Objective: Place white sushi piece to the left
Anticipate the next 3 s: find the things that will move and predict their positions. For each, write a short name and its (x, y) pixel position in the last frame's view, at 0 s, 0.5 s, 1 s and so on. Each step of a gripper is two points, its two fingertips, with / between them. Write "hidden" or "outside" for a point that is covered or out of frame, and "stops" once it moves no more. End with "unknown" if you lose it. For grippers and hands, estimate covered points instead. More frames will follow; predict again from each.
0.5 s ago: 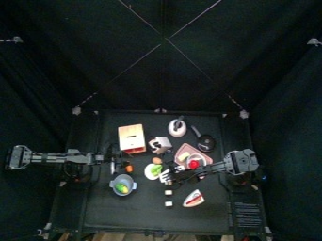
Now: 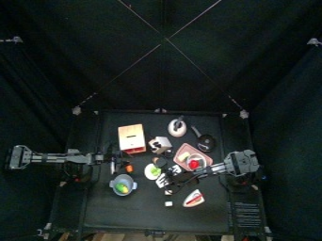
robot's right gripper: (159, 180)/(166, 174) (152, 195)/(155, 185) (148, 204)/(148, 194) (148, 206)/(147, 196) (148, 207)/(145, 197) (147, 206)/(145, 195) (147, 206)/(145, 194)

